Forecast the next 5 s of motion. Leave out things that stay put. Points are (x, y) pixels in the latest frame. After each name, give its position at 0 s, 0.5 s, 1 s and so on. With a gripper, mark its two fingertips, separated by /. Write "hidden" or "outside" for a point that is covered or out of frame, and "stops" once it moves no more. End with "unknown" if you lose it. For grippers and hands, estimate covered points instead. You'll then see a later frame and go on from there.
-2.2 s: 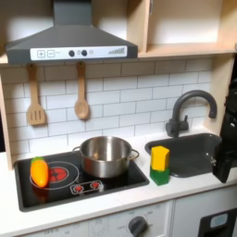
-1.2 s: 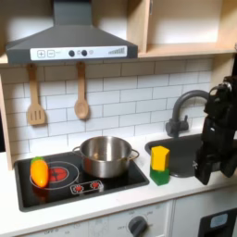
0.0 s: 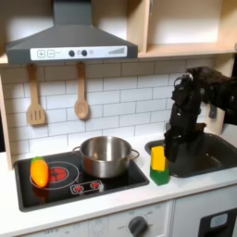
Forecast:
gripper: (170, 159)/(187, 153) (166, 156)/(183, 149) (165, 156)/(182, 149) (157, 156)/(173, 149) (151, 164)/(168, 156) (153, 167)/(169, 158) (164, 161)/(180, 154) (164, 157)/(181, 150) (158, 158)/(175, 152) (156, 160)/(173, 153) (156, 161)/(172, 155)

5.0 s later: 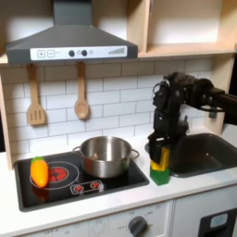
yellow block: (160, 158) (160, 158) (161, 158) (162, 158) (163, 158) (164, 156) (162, 150) (157, 148) (157, 152) (156, 155) (151, 154)
gripper: (156, 161)/(172, 155) (155, 164)/(171, 157) (156, 165)/(171, 158) (152, 162)/(167, 155) (153, 161)/(164, 157) (154, 160)/(165, 156) (152, 150)/(164, 145) (146, 150)/(157, 146) (147, 154)/(158, 150) (147, 158)/(157, 153) (140, 157)/(151, 153)

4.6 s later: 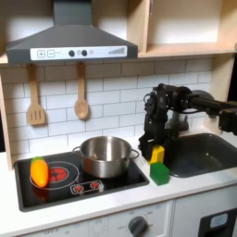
yellow block: (156, 156) (150, 154) (146, 155) stops
gripper: (146, 158)/(157, 153) (139, 157)/(150, 153) (134, 157)/(146, 153) (136, 160)/(151, 154) (141, 152)/(156, 146) (148, 153)/(163, 147) (155, 161)/(170, 154) (157, 167)/(172, 160) (153, 171)/(169, 165) (152, 174)/(167, 168) (153, 177)/(169, 171)

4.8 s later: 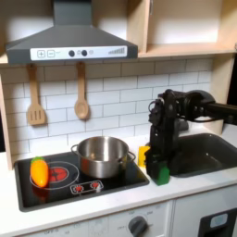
green cube: (160, 173) (160, 173) (160, 173) (161, 174) (161, 167) (160, 155) (156, 151) (151, 150) (150, 147) (151, 145) (152, 143)
gripper: (152, 177)/(168, 170) (154, 179)/(169, 172) (152, 182)/(168, 176) (155, 181)/(164, 178) (154, 176)/(162, 173) (154, 161)/(162, 158) (149, 156)/(157, 153) (144, 157)/(152, 153) (141, 154)/(149, 151) (144, 150)/(151, 147) (145, 150)/(153, 147)

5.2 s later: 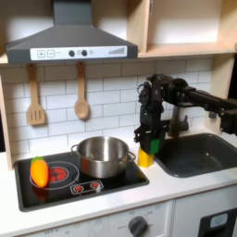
gripper: (145, 150)/(152, 147) (143, 150)/(151, 147) (143, 150)/(151, 147) (142, 153)/(153, 149) (140, 155)/(156, 150) (140, 151)/(156, 146) (144, 145)/(159, 139) (148, 141)/(163, 134) (160, 152)/(177, 145) (186, 169)/(204, 162) (206, 180)/(225, 173)

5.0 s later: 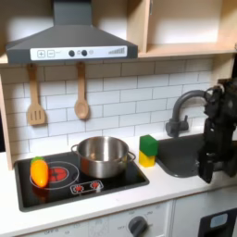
gripper: (206, 180)/(225, 173) (210, 183)/(229, 176) (210, 183)/(229, 176) (210, 183)/(229, 176) (194, 178)/(213, 173) (173, 159)/(191, 154) (157, 136)/(175, 132) (148, 129)/(156, 127) (143, 135)/(143, 135) (134, 128)/(134, 128) (122, 112)/(122, 112)

